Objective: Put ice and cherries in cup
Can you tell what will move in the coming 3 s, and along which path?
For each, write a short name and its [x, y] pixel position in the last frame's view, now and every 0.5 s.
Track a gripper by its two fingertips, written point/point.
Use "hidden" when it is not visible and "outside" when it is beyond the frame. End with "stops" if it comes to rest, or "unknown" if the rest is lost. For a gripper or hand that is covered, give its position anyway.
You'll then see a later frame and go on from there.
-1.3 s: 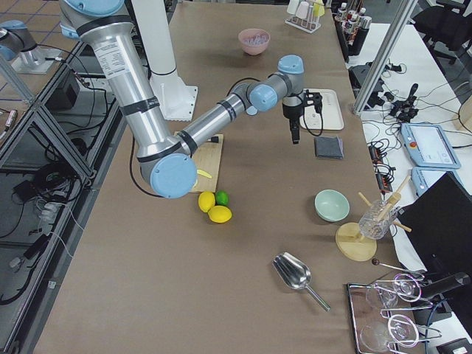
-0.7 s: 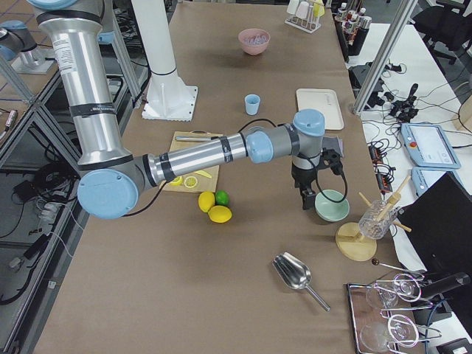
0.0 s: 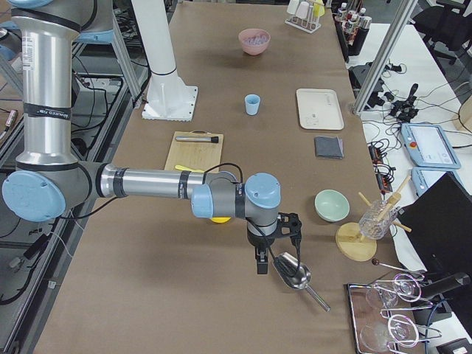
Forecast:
robot's right gripper: [260, 244]/[262, 270] [264, 237]/[266, 263] [255, 225]/[254, 251] [254, 223]/[253, 249] [256, 221]/[256, 247] stops

